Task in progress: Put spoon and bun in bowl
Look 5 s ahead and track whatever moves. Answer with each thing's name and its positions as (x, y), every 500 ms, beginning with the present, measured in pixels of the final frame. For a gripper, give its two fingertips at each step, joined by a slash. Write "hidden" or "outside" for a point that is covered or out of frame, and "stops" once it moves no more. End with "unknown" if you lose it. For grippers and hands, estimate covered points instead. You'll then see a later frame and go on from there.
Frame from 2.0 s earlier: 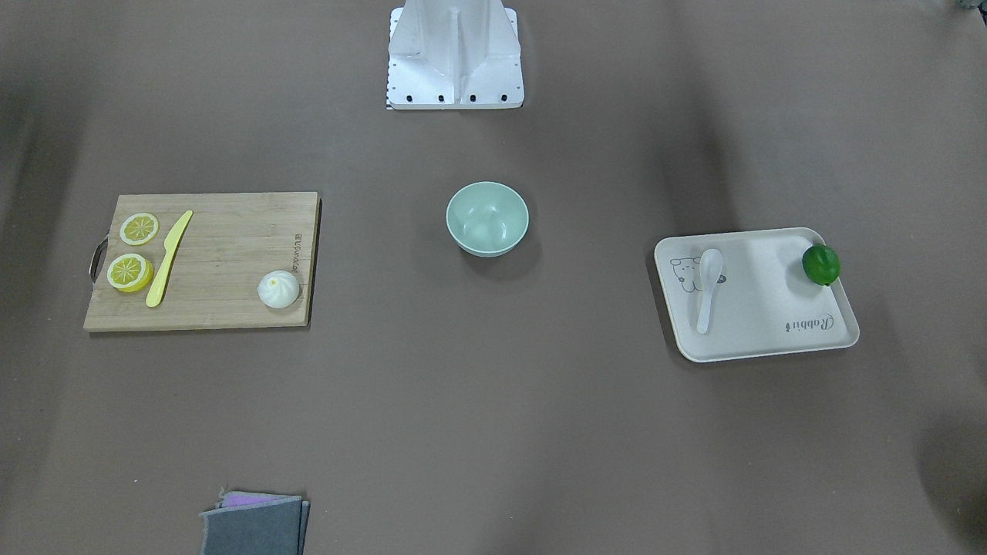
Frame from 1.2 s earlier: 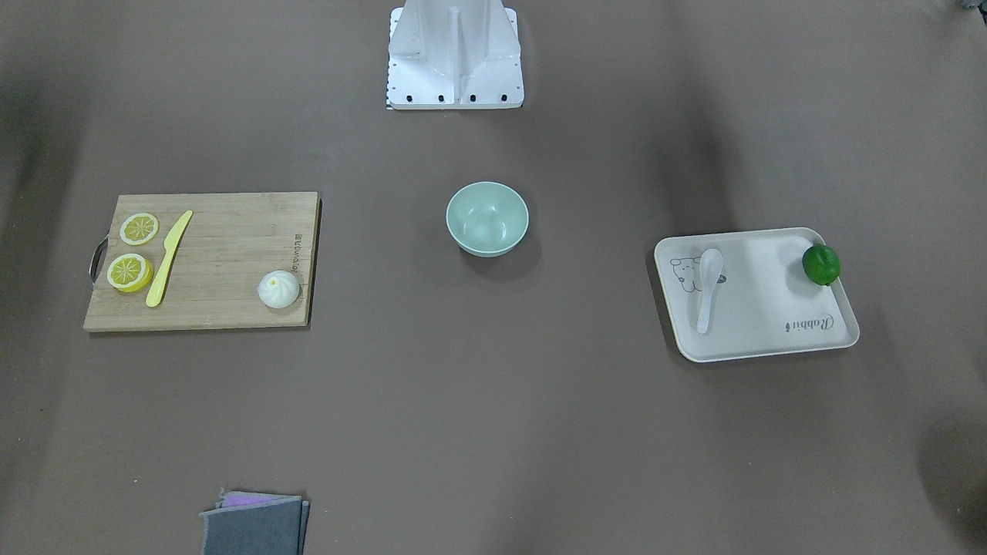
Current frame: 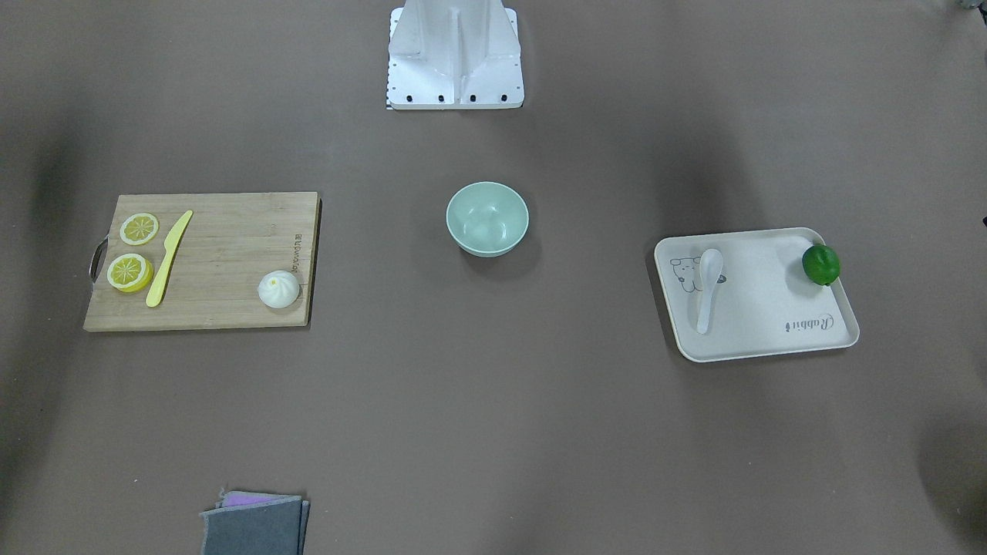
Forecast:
white ceramic spoon: (708, 287) (708, 287) (708, 287) (708, 287) (708, 287) (708, 287) (705, 290) (667, 282) (591, 260) (515, 237) (495, 233)
robot's left gripper: outside (951, 277)/(891, 253) (874, 292)/(817, 271) (789, 301)/(737, 284) (736, 297)/(691, 283) (726, 297)/(690, 286) (712, 296)/(693, 290) (698, 292)/(694, 291) (634, 267)/(631, 266) (508, 229)/(504, 228) (493, 225)/(489, 224)
robot's right gripper: outside (45, 254)/outside (186, 265)/(123, 270) (217, 261)/(155, 266) stops

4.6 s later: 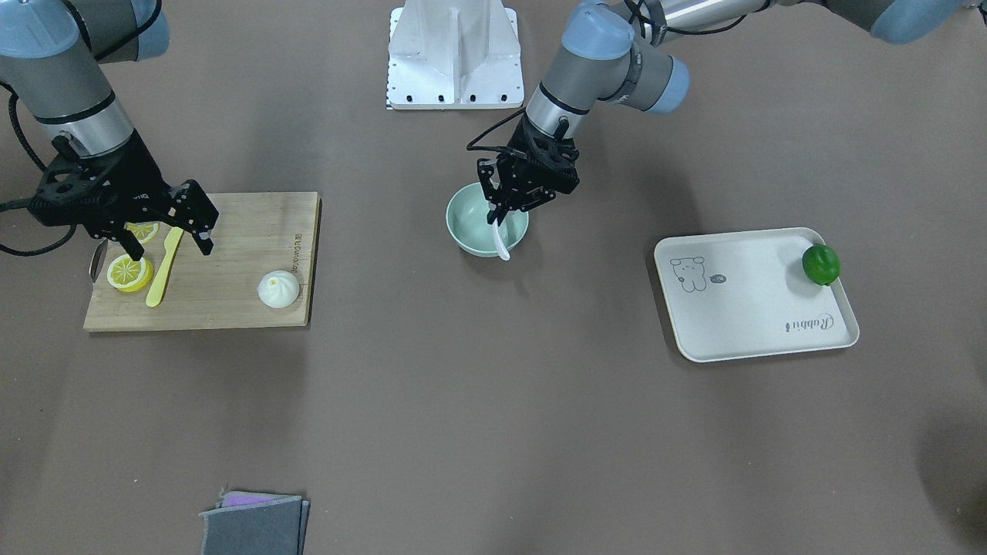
white steamed bun: (278, 288) (278, 288) (278, 288) (278, 288) (278, 288) (278, 288) (278, 288) (286, 287) (295, 285) (305, 283) (368, 262)
robot's left gripper: (497, 226)/(493, 225) (493, 226)/(490, 225) (511, 238)/(489, 231) (611, 274)/(559, 253) (822, 310)/(763, 286) (907, 311)/(845, 286) stops
robot's right gripper: (214, 254)/(152, 260) (214, 254)/(152, 259) (216, 254)/(153, 259) (238, 252)/(178, 254) (284, 251)/(225, 249) (313, 273)/(258, 273) (312, 298)/(264, 300) (303, 295)/(261, 296) (300, 290)/(268, 291) (314, 287)/(303, 287) (430, 253)/(420, 251)

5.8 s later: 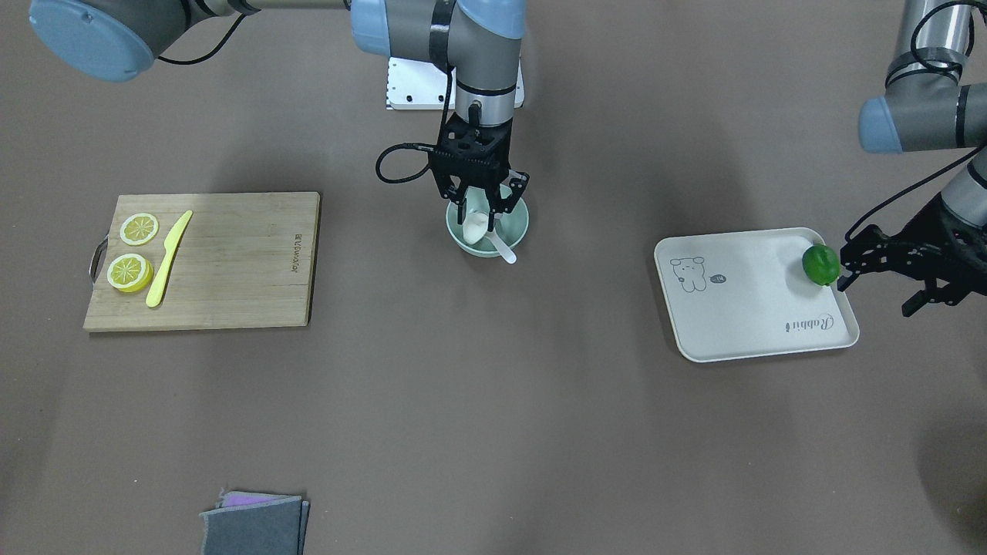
robot's left gripper: (903, 312)/(842, 288) (903, 311)/(842, 288) (957, 289)/(895, 269) outside/(985, 219) outside outside stops
robot's right gripper: (488, 231)/(466, 226) (492, 228)/(435, 219) (354, 298)/(285, 298) (88, 320)/(4, 335) outside outside outside stops

